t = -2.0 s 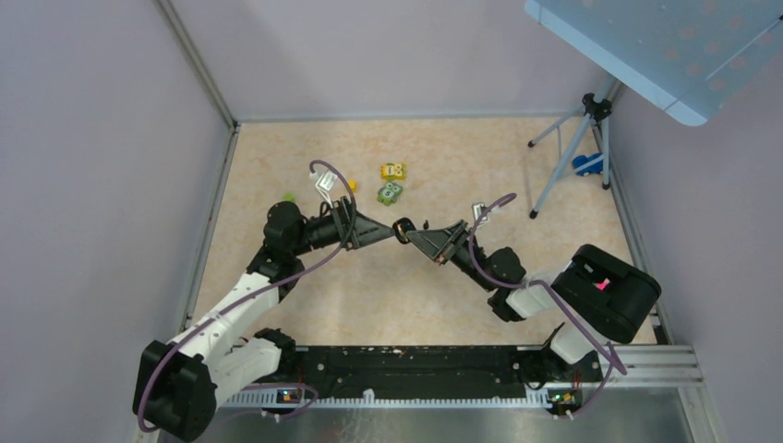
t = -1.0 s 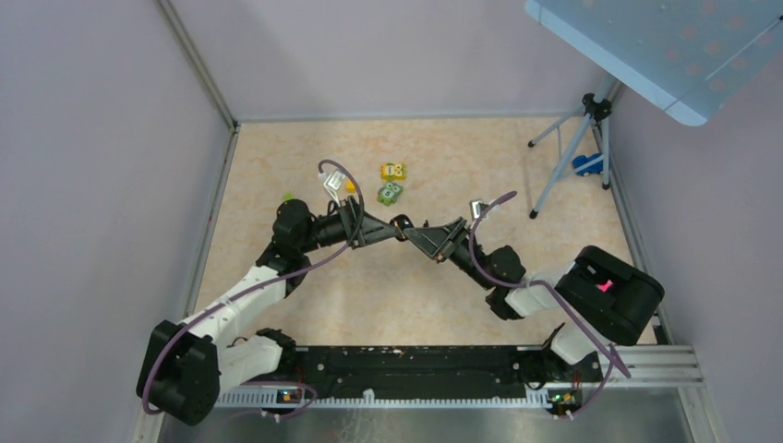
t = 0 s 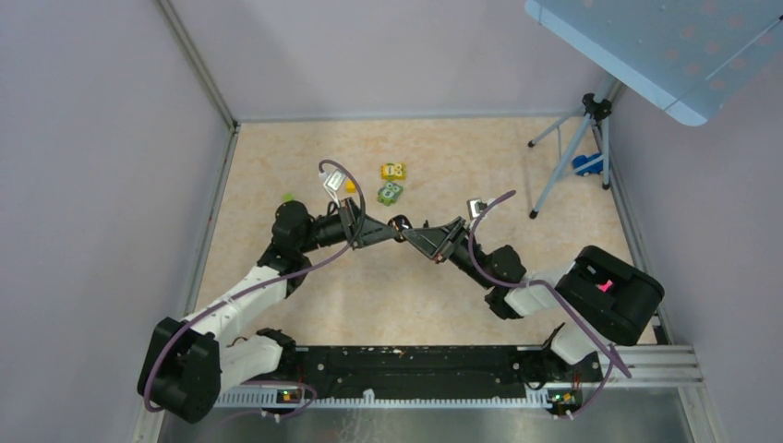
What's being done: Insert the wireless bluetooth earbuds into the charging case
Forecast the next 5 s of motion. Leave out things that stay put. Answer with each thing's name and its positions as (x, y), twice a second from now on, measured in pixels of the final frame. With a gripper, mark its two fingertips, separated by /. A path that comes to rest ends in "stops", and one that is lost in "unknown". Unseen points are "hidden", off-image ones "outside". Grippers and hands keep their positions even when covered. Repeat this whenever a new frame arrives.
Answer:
black charging case: (399, 228) (398, 231) (396, 235) (396, 238) (396, 241) (394, 248) (391, 259) (387, 266) (382, 270) stops
robot's left gripper: (398, 232)/(399, 232) (396, 237)/(397, 238) (394, 239)/(395, 240) (394, 244)/(395, 246) (393, 245)/(393, 247) (391, 249)/(392, 250) (388, 260)/(389, 260) (383, 268)/(385, 268) (378, 272)/(380, 271) stops
robot's right gripper: (402, 230)/(402, 231) (401, 236)/(400, 236) (399, 238)/(398, 238) (400, 237)/(398, 239) (406, 235)/(404, 237) (412, 237)/(411, 241) (416, 246)/(417, 243) (421, 229)/(449, 232) (435, 241)/(450, 240) (425, 239)/(436, 239) (429, 239)/(433, 240)

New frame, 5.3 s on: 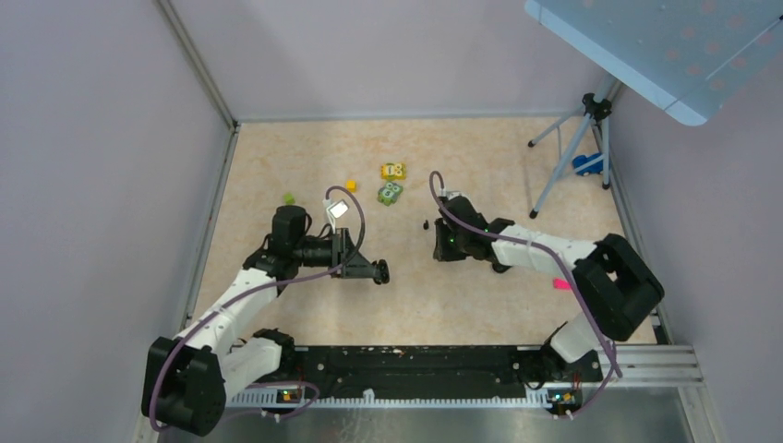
robot's right gripper: (436, 256)/(440, 255) (449, 287)/(456, 285) (457, 284)/(474, 282) (461, 282)/(473, 282) (447, 287)/(457, 286) (435, 290)/(439, 288) (434, 296)/(447, 289) (451, 290)/(464, 286) (440, 291)/(452, 286) (438, 288)/(450, 282) (416, 285)/(430, 275)

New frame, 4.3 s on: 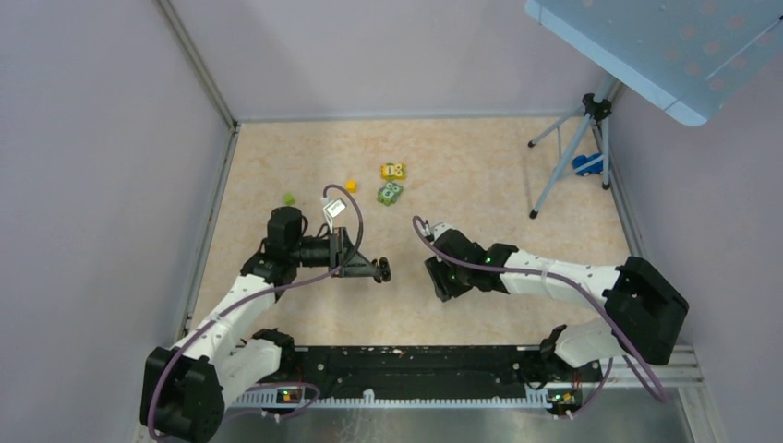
black charging case: (382, 270) (387, 272) (392, 274) (394, 277) (395, 288) stops
robot's left gripper: (378, 271)/(380, 271) (386, 285)/(387, 284) (388, 275)/(389, 275) (388, 275)/(389, 274) (393, 292)/(395, 291) stops
robot's right gripper: (438, 292)/(450, 286) (423, 277)/(439, 268) (407, 276)/(413, 271) (406, 262)/(416, 261) (457, 276)/(470, 275) (447, 289)/(459, 284) (439, 290)/(449, 286) (438, 289)/(447, 286) (435, 291)/(443, 288) (437, 291)/(441, 289) (442, 288)/(442, 288)

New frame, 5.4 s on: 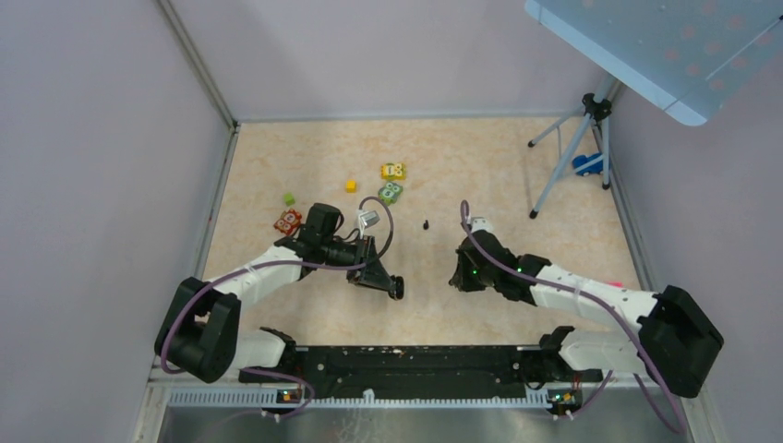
black earbud: (451, 283) hidden hidden (442, 297) (442, 294) (442, 294) (442, 294) hidden hidden hidden (440, 279)
robot's right gripper: (454, 280)/(455, 280) (459, 282)/(468, 283) (453, 282)/(459, 283) (439, 295)/(445, 295) (437, 283)/(445, 283) (435, 285)/(445, 284) (436, 285)/(445, 285) (439, 288)/(448, 287) (439, 289)/(447, 289) (442, 289)/(444, 289) (441, 276)/(443, 276)

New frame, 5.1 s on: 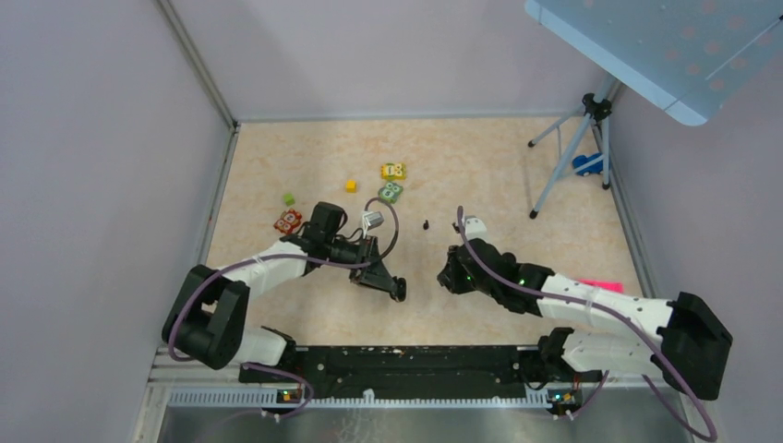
black charging case: (399, 289) (405, 279) (409, 265) (411, 259) (411, 259) (412, 257) (412, 253) (415, 250) (418, 243) stops
black earbud: (440, 279) (425, 267) (418, 260) (416, 255) (417, 250) (417, 249) (416, 251) (420, 247) (428, 236) (425, 232) (424, 231)
robot's left gripper: (395, 289)/(397, 288) (401, 278)/(402, 276) (406, 260)/(407, 257) (407, 258)/(408, 255) (406, 258)/(407, 254) (407, 254)/(408, 251) (408, 250)/(409, 246) (409, 248)/(409, 243) (411, 238)/(411, 234) stops
robot's right gripper: (441, 276)/(443, 276) (424, 265)/(426, 264) (416, 255)/(417, 254) (418, 254)/(420, 253) (420, 246)/(421, 245) (418, 247)/(419, 245) (416, 249)/(417, 247) (421, 245)/(422, 244) (431, 232)/(433, 231) (428, 230)/(429, 229) (427, 227)/(428, 226)

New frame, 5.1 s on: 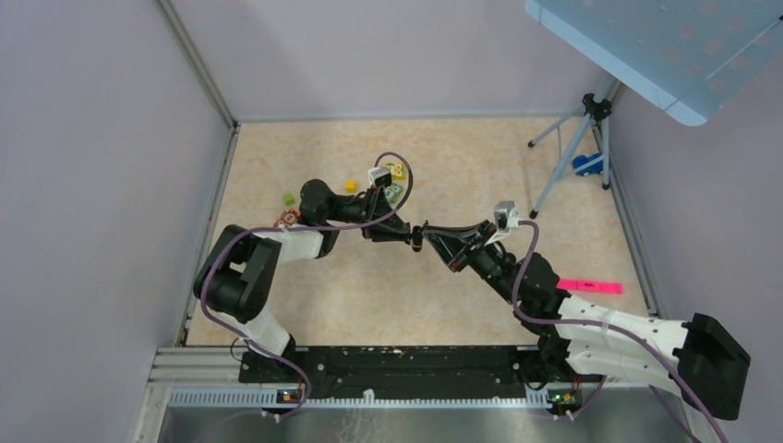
robot's right gripper: (425, 228)/(427, 227) (422, 231)/(423, 229) (419, 231)/(420, 230) (417, 234)/(418, 233) (420, 235)/(421, 234) (419, 233)/(421, 232) (417, 231)/(418, 230) (416, 232)/(418, 230) (418, 233)/(419, 232) (420, 237)/(421, 236) (411, 239)/(419, 232)

